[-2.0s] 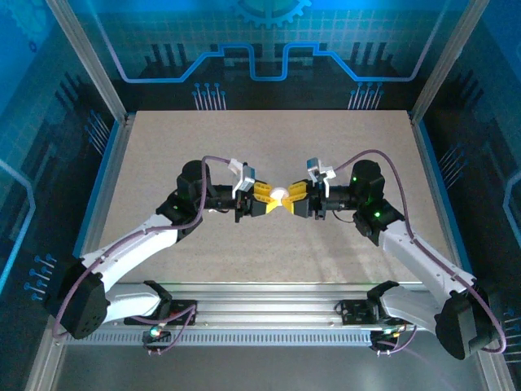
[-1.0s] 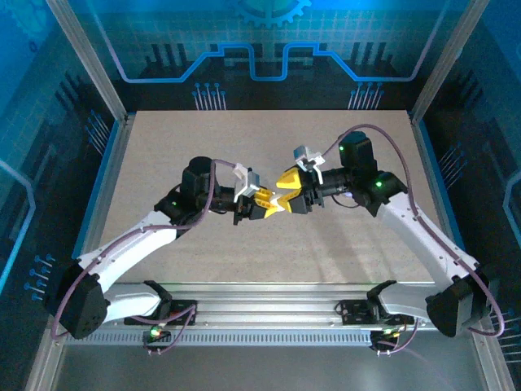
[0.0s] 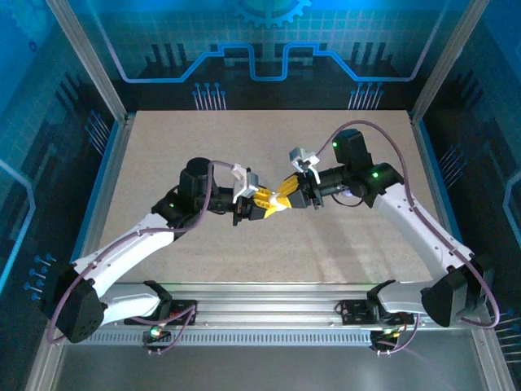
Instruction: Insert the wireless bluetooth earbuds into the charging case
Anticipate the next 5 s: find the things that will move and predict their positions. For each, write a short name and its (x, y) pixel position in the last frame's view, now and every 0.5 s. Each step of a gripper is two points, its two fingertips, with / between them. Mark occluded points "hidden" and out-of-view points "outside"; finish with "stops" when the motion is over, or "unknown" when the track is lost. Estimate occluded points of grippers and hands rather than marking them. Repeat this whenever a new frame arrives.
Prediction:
white charging case: (277, 201) (277, 201) (277, 198) (276, 197) (277, 196) (276, 195) (275, 195) (275, 193) (274, 192) (271, 192) (247, 180)
robot's left gripper: (275, 201)/(276, 207) (276, 200)/(276, 206) (275, 195)/(276, 207) (277, 191)/(278, 203) (278, 196)/(278, 202) (277, 196)/(278, 202) (276, 197)/(277, 202) (275, 195)/(276, 201) (274, 195)/(275, 200) (273, 194)/(274, 199) (257, 183)/(259, 188)
robot's right gripper: (279, 198)/(278, 194) (280, 203)/(280, 193) (281, 200)/(281, 195) (281, 198)/(281, 194) (281, 201)/(281, 190) (279, 198)/(280, 186) (280, 189)/(283, 178) (284, 180)/(290, 168) (283, 186)/(289, 172) (278, 183)/(285, 169) (279, 178)/(291, 167)

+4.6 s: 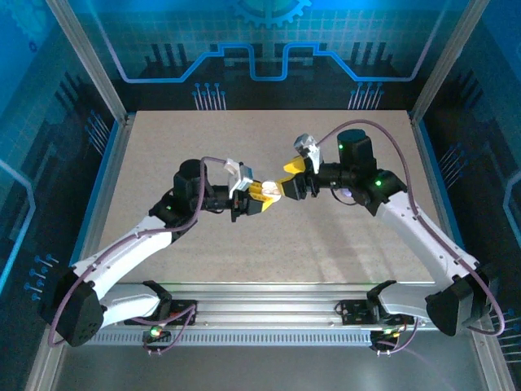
white charging case: (271, 191) (241, 177) (212, 162) (183, 172) (172, 174) (172, 177) (175, 178) stops
robot's left gripper: (271, 193)/(272, 199) (255, 181)/(256, 186) (213, 165)/(217, 167) (185, 174)/(189, 173) (174, 177)/(179, 176) (173, 179)/(179, 178) stops
robot's right gripper: (278, 182)/(285, 169) (282, 176)/(295, 167) (275, 187)/(292, 188) (245, 208)/(261, 214) (214, 204)/(226, 209) (212, 208)/(223, 214) (214, 207)/(225, 213) (217, 210)/(227, 215) (214, 205)/(224, 210) (211, 203)/(220, 207) (215, 202)/(226, 206)

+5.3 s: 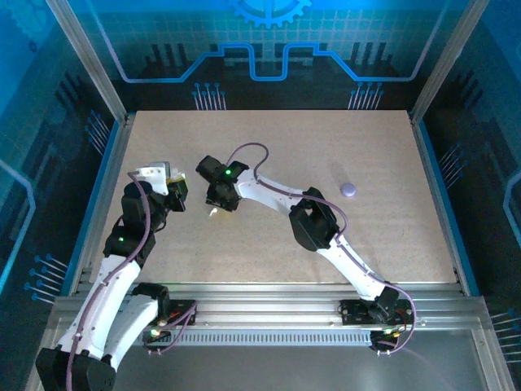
white charging case: (176, 178) (175, 177) (174, 177) (173, 177) (179, 176) (199, 183) (210, 189) (209, 188) (209, 188) (210, 188) (216, 190)
white earbud: (213, 212) (213, 212) (213, 212) (216, 213) (241, 223) (269, 231) (279, 234) stops
robot's left gripper: (176, 180)/(182, 180) (176, 179)/(182, 179) (174, 179)/(180, 179) (174, 179)/(180, 179) (176, 179)/(182, 179) (202, 187)/(207, 188) (212, 191)/(217, 192) (211, 191)/(216, 192) (210, 190)/(215, 192) (210, 190)/(215, 191) (216, 191)/(220, 192)
robot's right gripper: (214, 203)/(224, 207) (211, 204)/(221, 207) (210, 207)/(219, 210) (215, 211)/(221, 213) (234, 220)/(239, 221) (272, 229)/(277, 230) (275, 231)/(282, 231) (276, 231)/(283, 230) (275, 231)/(283, 230) (276, 231)/(281, 230) (279, 229)/(284, 229)

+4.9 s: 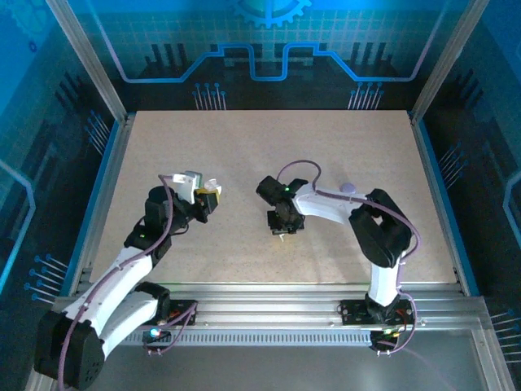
white charging case: (212, 189) (235, 195) (248, 200) (260, 200) (269, 196) (277, 192) (277, 191) stops
white earbud: (282, 236) (283, 222) hidden hidden hidden hidden hidden hidden hidden hidden hidden
robot's left gripper: (213, 191)/(217, 192) (236, 197)/(240, 199) (249, 202)/(252, 204) (260, 203)/(263, 205) (271, 197)/(275, 200) (279, 194)/(282, 197) (282, 191)/(284, 195) stops
robot's right gripper: (279, 232)/(285, 231) (282, 215)/(287, 216) (284, 207)/(289, 208) (287, 195)/(293, 197) (288, 184)/(293, 185) (283, 178)/(287, 179) (282, 174)/(287, 173) (283, 179)/(287, 178) stops

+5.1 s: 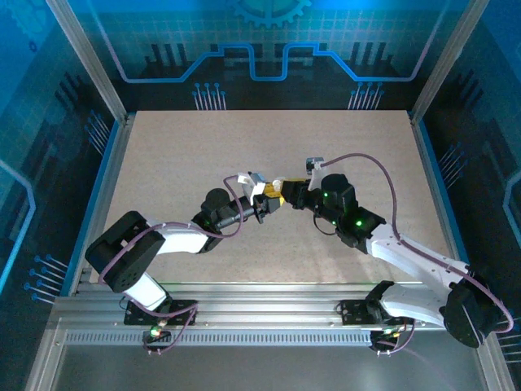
robot's right gripper: (283, 182)/(289, 182) (281, 182)/(291, 181) (291, 175)/(302, 174) (295, 182)/(306, 182) (291, 183)/(302, 183) (283, 184)/(294, 185) (278, 183)/(288, 184) (275, 183)/(283, 184) (272, 181)/(280, 182) (270, 180)/(278, 181) (267, 180)/(275, 180)

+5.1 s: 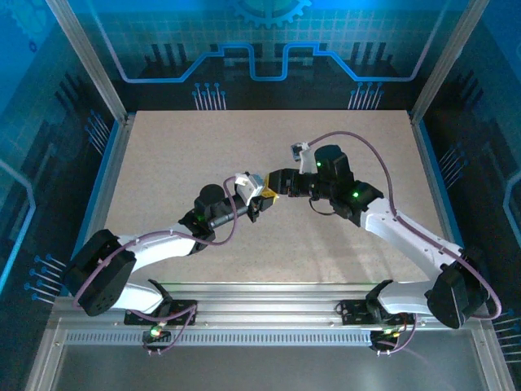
white charging case: (273, 184) (273, 184) (252, 183) (232, 182) (221, 184) (221, 188) (222, 190) (224, 191) (229, 190) (237, 190) (245, 190)
white earbud: hidden hidden hidden (229, 181) (226, 183) (226, 187) (227, 189) (228, 190) (234, 190) (241, 189) (249, 189)
white earbud: hidden hidden hidden (275, 195) (275, 195) (275, 195) (275, 195) (274, 195) (279, 199) (287, 204) (293, 201)
robot's left gripper: (274, 186)/(277, 191) (274, 186)/(277, 191) (268, 187)/(271, 191) (233, 183)/(237, 186) (222, 189)/(226, 191) (221, 191)/(226, 194) (223, 192)/(227, 194) (224, 192)/(228, 195) (229, 193)/(234, 195) (237, 191)/(242, 194) (246, 192)/(250, 194)
robot's right gripper: (266, 180)/(275, 180) (266, 181)/(276, 180) (281, 183)/(292, 182) (278, 190)/(289, 188) (271, 189)/(281, 185) (267, 194)/(275, 187) (268, 198)/(275, 192) (270, 196)/(274, 193) (278, 197)/(281, 195) (284, 202)/(287, 201) (290, 198)/(293, 197)

